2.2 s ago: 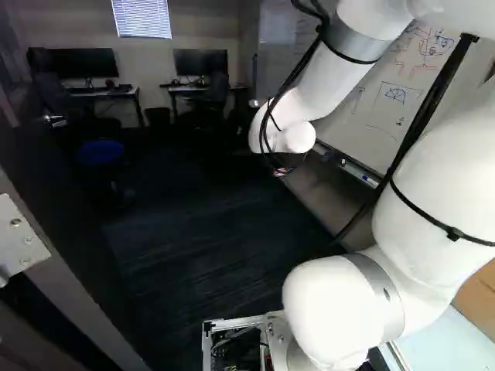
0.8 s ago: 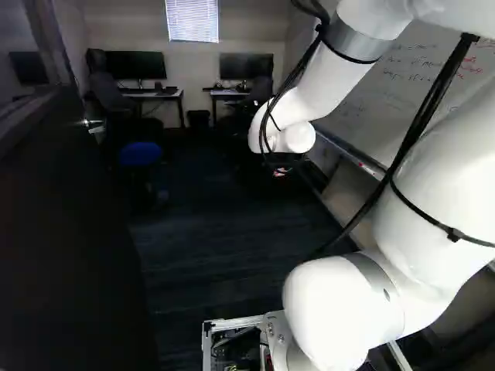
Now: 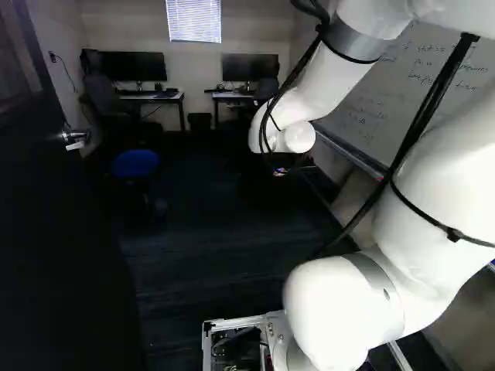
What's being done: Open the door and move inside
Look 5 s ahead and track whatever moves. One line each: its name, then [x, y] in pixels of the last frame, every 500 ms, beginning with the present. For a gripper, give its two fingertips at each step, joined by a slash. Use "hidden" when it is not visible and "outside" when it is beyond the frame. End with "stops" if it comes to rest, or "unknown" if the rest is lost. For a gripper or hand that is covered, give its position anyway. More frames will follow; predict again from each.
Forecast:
robot's right gripper: [243, 141]/[273, 139] [243, 141]/[273, 139] [243, 141]/[273, 139] [243, 141]/[273, 139] [243, 141]/[273, 139] [243, 141]/[273, 139] [243, 141]/[273, 139] [244, 142]/[274, 140] [246, 146]/[277, 145] [250, 155]/[282, 153] [254, 163]/[287, 162]

